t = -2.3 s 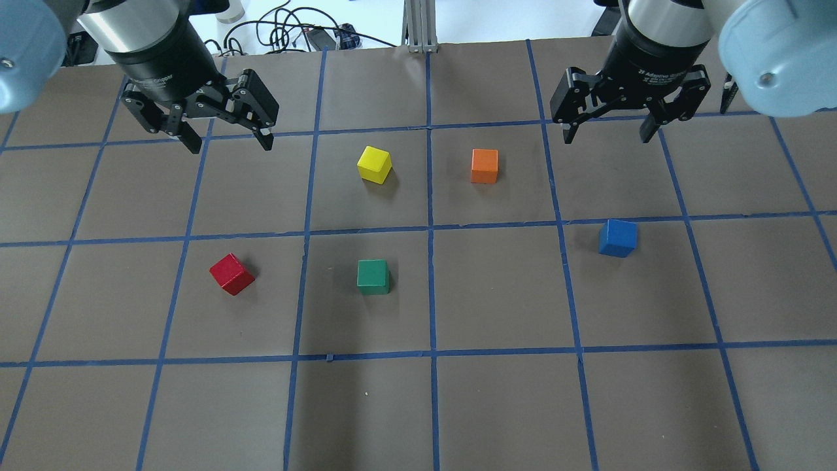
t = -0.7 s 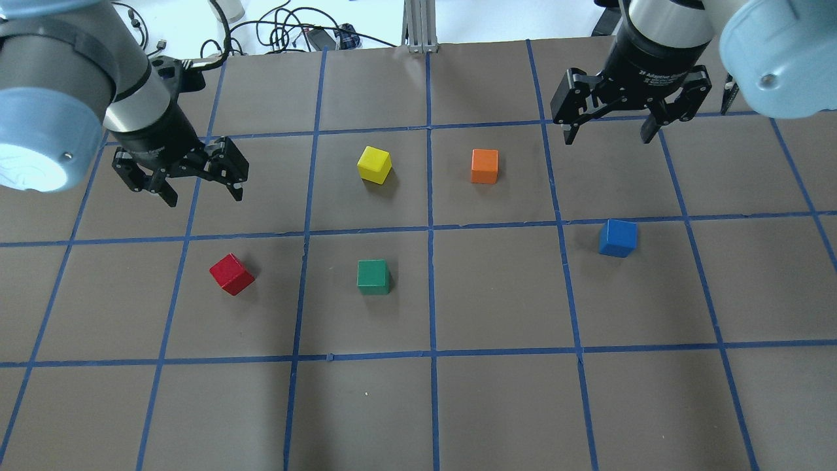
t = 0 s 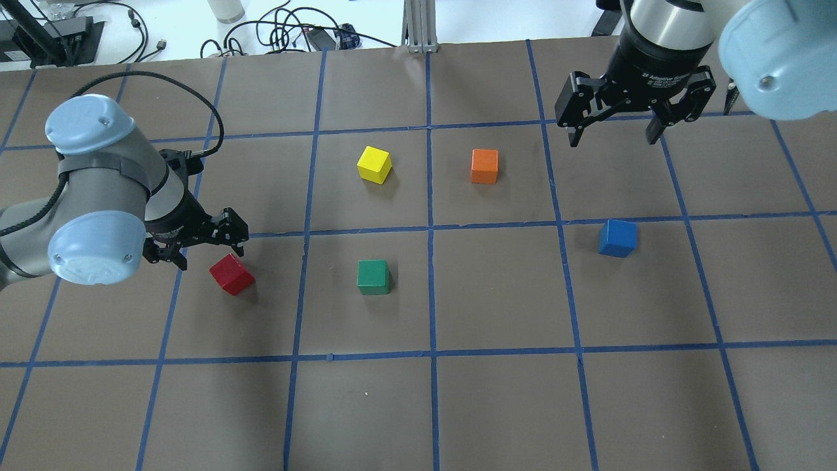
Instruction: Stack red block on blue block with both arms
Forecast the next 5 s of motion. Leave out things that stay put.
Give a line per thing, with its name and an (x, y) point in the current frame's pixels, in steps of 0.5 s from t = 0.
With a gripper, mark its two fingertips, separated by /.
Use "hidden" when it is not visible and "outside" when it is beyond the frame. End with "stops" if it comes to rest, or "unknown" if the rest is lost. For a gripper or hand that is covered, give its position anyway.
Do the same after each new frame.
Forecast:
red block: (232, 273) (232, 273) (232, 274) (232, 275) (227, 266) (243, 239) (313, 208) (387, 204) (443, 235) (460, 256) (464, 263)
robot's left gripper: (188, 264)/(239, 251) (199, 283)/(248, 269) (203, 285)/(251, 272) (209, 283)/(252, 268) (215, 276)/(243, 267) (211, 231)/(241, 228) (272, 192)/(302, 192) (376, 205)/(407, 205) (429, 236)/(458, 237) (448, 258)/(476, 260) (439, 259)/(482, 263)

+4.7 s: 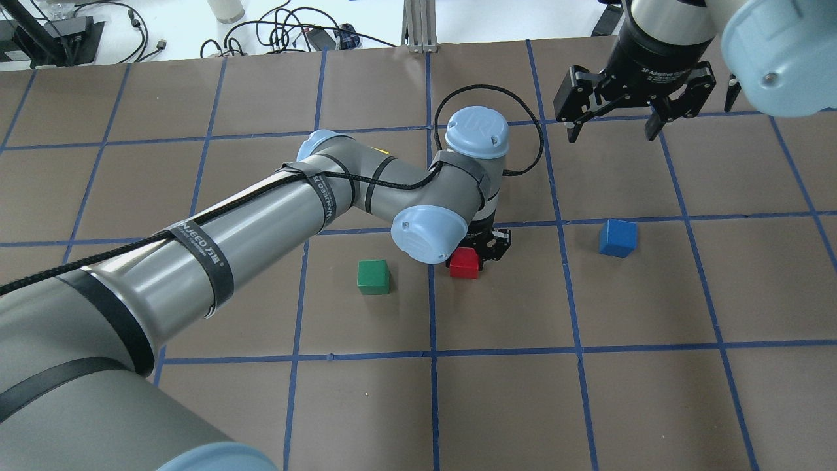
red block: (464, 263) (464, 263) (464, 263) (464, 263) (464, 263) (464, 263) (464, 263) (464, 263) (465, 261) (467, 256) (495, 233)
robot's left gripper: (449, 261)/(477, 264) (431, 254)/(480, 258) (361, 209)/(414, 207) (250, 166)/(309, 166) (209, 162)/(273, 163) (203, 179)/(270, 181) (203, 184)/(270, 186) stops
robot's right gripper: (573, 136)/(645, 135) (574, 136)/(646, 135) (569, 142)/(640, 141) (544, 168)/(612, 167) (498, 202)/(559, 201) (478, 228)/(535, 230) (447, 245)/(499, 251) (437, 257)/(486, 262) (448, 266)/(496, 269) (457, 263)/(485, 264) (468, 238)/(497, 239)

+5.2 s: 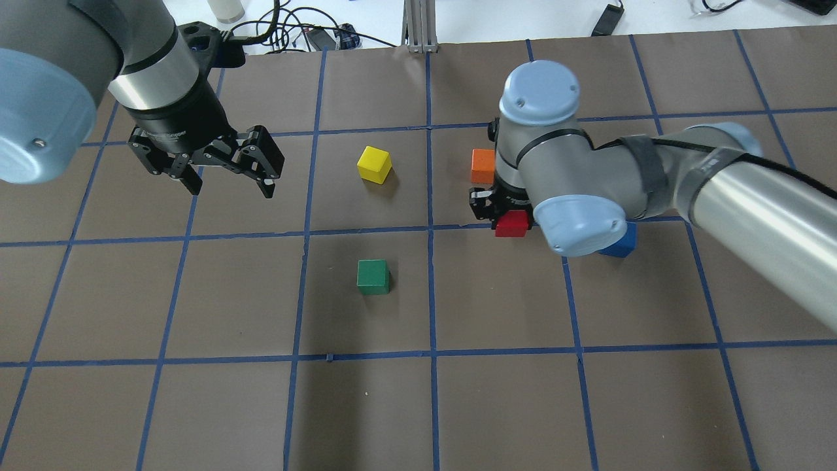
red block: (511, 220) (598, 207) (639, 216) (642, 222) (637, 224) (633, 226) stops
robot's right gripper: (496, 224)/(527, 225) (581, 206)/(613, 209) (621, 217)/(654, 221) (625, 223)/(657, 227) (620, 224)/(651, 228) (617, 224)/(647, 229) (615, 225)/(646, 230) (614, 229)/(645, 233) (614, 209)/(663, 215) (638, 175)/(700, 183) (618, 145)/(686, 150)

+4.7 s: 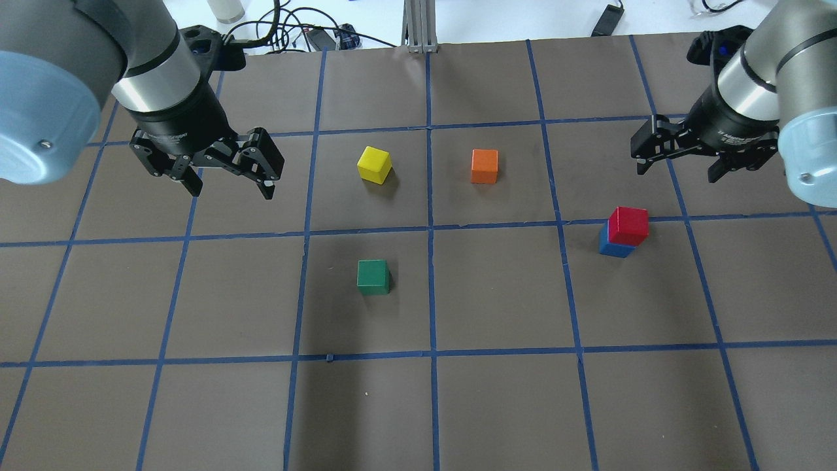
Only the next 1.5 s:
robot's right gripper: (642, 167)/(707, 175) (607, 138)/(675, 141) (579, 138)/(647, 140) (571, 141)/(640, 141)

